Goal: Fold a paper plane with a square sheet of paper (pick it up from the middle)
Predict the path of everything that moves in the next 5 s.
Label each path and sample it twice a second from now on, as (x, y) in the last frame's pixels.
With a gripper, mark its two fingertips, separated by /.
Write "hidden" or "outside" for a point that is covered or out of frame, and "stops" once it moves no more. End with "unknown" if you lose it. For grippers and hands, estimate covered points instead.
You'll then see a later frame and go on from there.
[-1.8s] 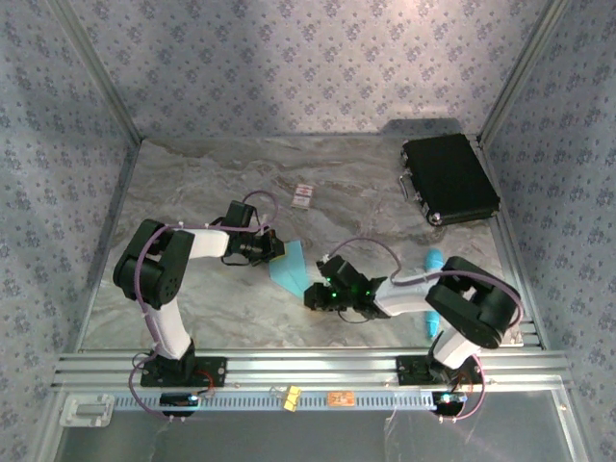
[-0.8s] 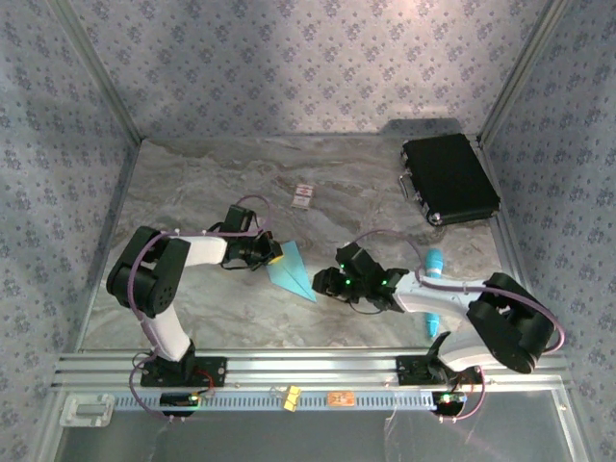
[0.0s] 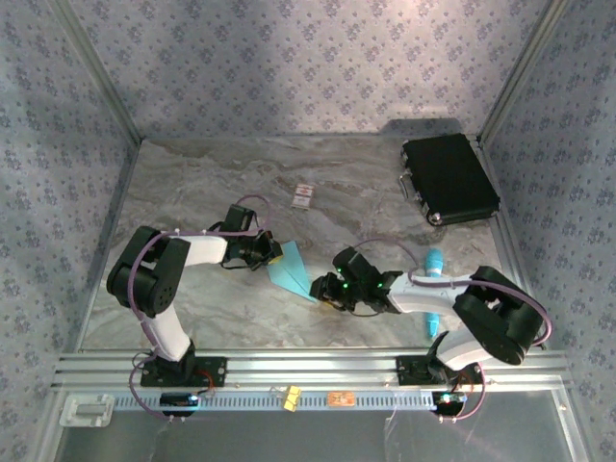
light blue folded paper: (291, 270) (291, 270) (291, 270) (291, 269) (300, 261) (309, 253) (320, 246) (343, 242) (346, 233) (342, 238) (333, 253)
robot's left gripper: (282, 256)/(282, 256) (282, 256)/(282, 256) (282, 256)/(282, 256) (282, 256)/(283, 256) (282, 256)/(283, 256) (277, 245)/(287, 239) (273, 239)/(284, 233) (262, 246)/(277, 240) (239, 250)/(260, 245) (221, 247)/(253, 241) (198, 252)/(231, 239)
robot's right gripper: (312, 293)/(321, 298) (310, 298)/(319, 303) (307, 293)/(316, 297) (305, 283)/(312, 288) (304, 284)/(307, 285) (315, 277)/(316, 277) (333, 263)/(334, 263) (358, 267)/(359, 267) (367, 267)/(368, 267) (360, 255)/(361, 255) (343, 270)/(345, 269)

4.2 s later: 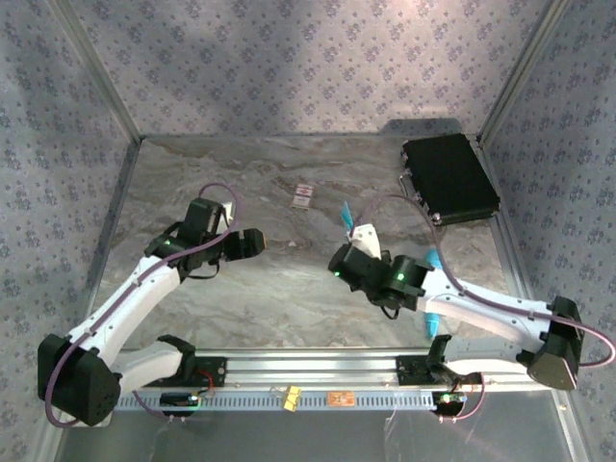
light blue folded paper: (347, 229) (338, 244) (329, 259) (321, 273) stops
robot's left gripper: (233, 248)/(260, 242) (209, 248)/(242, 239) (194, 254)/(227, 239) (196, 255)/(226, 238) (213, 256)/(240, 240) (221, 256)/(246, 240) (224, 259)/(249, 243) (224, 260)/(249, 242) (232, 255)/(253, 239) (249, 254)/(261, 245) (261, 260)/(269, 255)
robot's right gripper: (363, 261)/(364, 260) (352, 260)/(353, 259) (335, 278)/(337, 276) (313, 299)/(322, 291) (319, 281)/(333, 277) (325, 273)/(335, 275) (324, 275)/(331, 277) (323, 275)/(329, 276) (323, 274)/(327, 275) (322, 280)/(324, 281) (317, 272)/(320, 276)

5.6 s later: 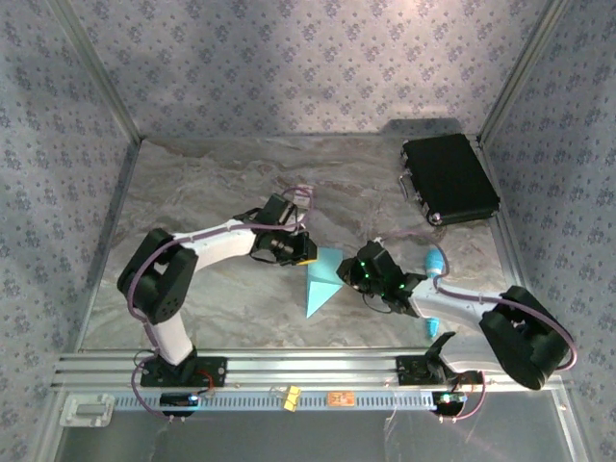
robot's left gripper: (314, 259)/(317, 259) (310, 271)/(312, 270) stops
robot's right gripper: (340, 269)/(345, 272) (339, 274)/(346, 279) (336, 278)/(345, 284) (335, 276)/(343, 282) (333, 274)/(341, 279) (333, 276)/(340, 282) (330, 273)/(336, 280) (326, 267)/(332, 272) (330, 269)/(336, 275) (330, 267)/(336, 272) (328, 265)/(333, 269)

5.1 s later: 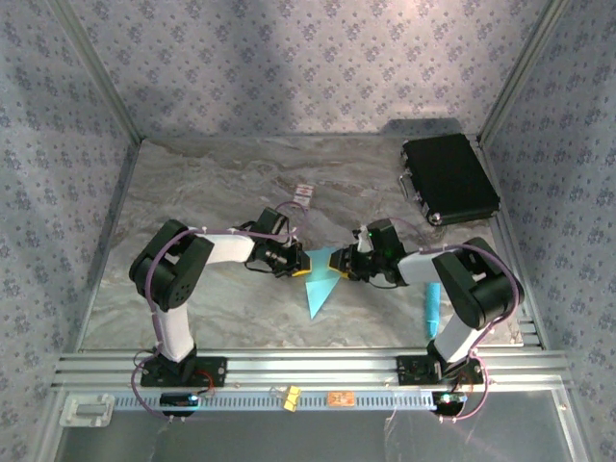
light blue folded paper: (321, 278) (323, 274) (324, 270) stops
robot's left gripper: (309, 271)/(310, 270) (304, 268)/(311, 265) (306, 265)/(316, 265) (310, 285)/(322, 293) (307, 288)/(317, 296) (307, 287)/(315, 293) (306, 286)/(317, 294) (309, 282)/(317, 289) (308, 284)/(316, 290) stops

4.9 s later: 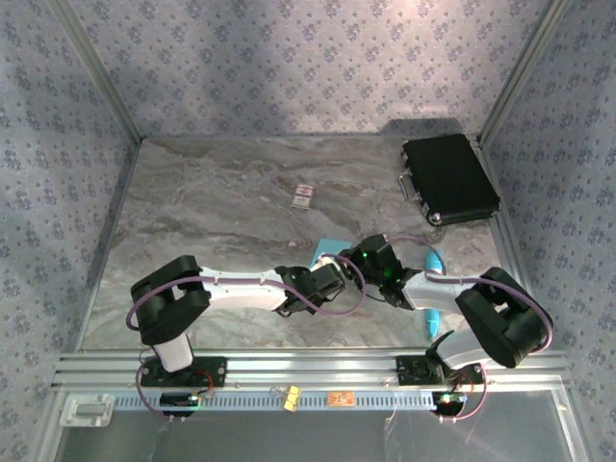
robot's right gripper: (336, 258)/(336, 259) (341, 256)/(346, 265) (360, 258)/(369, 270) (363, 263)/(372, 275) (360, 263)/(370, 274) (345, 265)/(355, 274) (335, 265)/(343, 271) (331, 264)/(337, 268) (320, 262)/(322, 263) stops

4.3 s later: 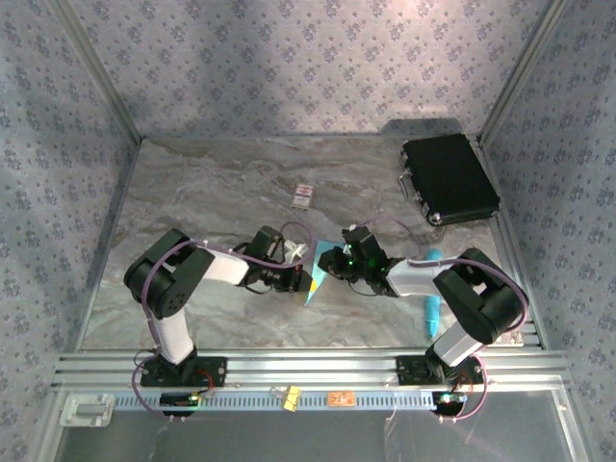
robot's left gripper: (315, 289)/(315, 289) (315, 289)/(315, 289) (315, 289)/(315, 289) (315, 289)/(315, 289) (315, 289)/(315, 289) (315, 290)/(315, 290) (314, 292)/(315, 292) (312, 297)/(312, 297) (310, 303)/(311, 303) (310, 305)/(311, 305) (300, 312)/(304, 312)

